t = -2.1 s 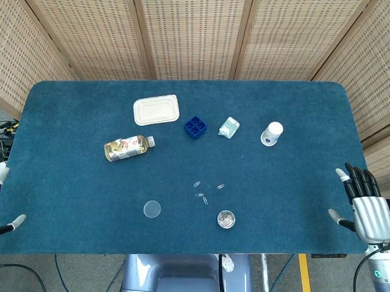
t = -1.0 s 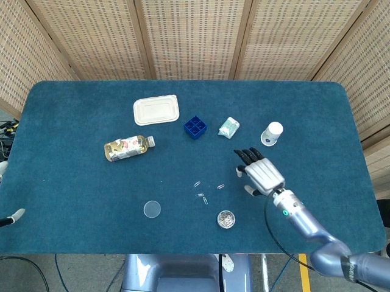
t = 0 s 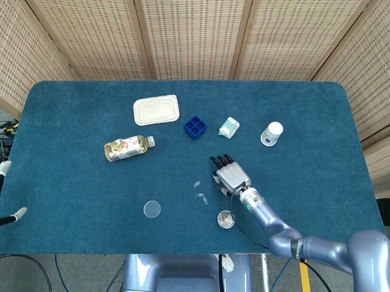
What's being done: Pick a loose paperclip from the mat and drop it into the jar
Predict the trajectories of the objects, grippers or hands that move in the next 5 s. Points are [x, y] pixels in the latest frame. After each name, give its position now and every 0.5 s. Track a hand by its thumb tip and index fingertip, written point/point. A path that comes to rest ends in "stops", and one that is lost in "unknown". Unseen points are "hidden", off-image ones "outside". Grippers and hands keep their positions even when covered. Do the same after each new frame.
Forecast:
silver paperclip: [221, 187] [221, 187] [221, 187] [220, 187] [220, 201] hidden hidden hidden [225, 219] stops
right robot hand: [222, 189]/[218, 182] [222, 189]/[219, 184] [222, 189]/[220, 186] [221, 189]/[219, 186] [222, 202]/[220, 199] [227, 221]/[224, 218] [221, 221]/[218, 218] [224, 221]/[219, 216] [224, 218]/[217, 211] [211, 206]/[204, 198] [198, 193]/[189, 185]

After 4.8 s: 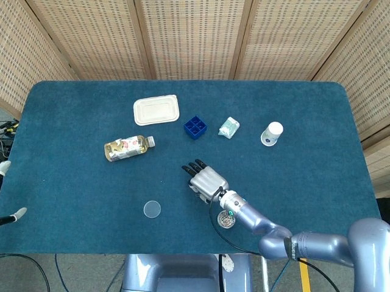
right robot hand: [200, 196]/[193, 189] [193, 187]/[185, 179] [199, 187]/[191, 178] [201, 188]/[194, 181] [200, 189]/[193, 182] [199, 188]/[195, 184] [199, 188]/[195, 185] [199, 188]/[197, 185] [199, 188]/[197, 185] [200, 186]/[197, 183] [209, 194]/[206, 191]

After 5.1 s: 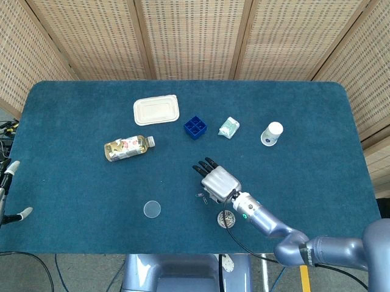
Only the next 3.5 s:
right robot hand: [211, 196]/[208, 193] [225, 210]/[222, 207] [222, 220]/[220, 216] [223, 222]/[220, 218] [225, 222]/[221, 218] [225, 222]/[218, 216] [241, 215]/[226, 197] [262, 204]/[239, 172]

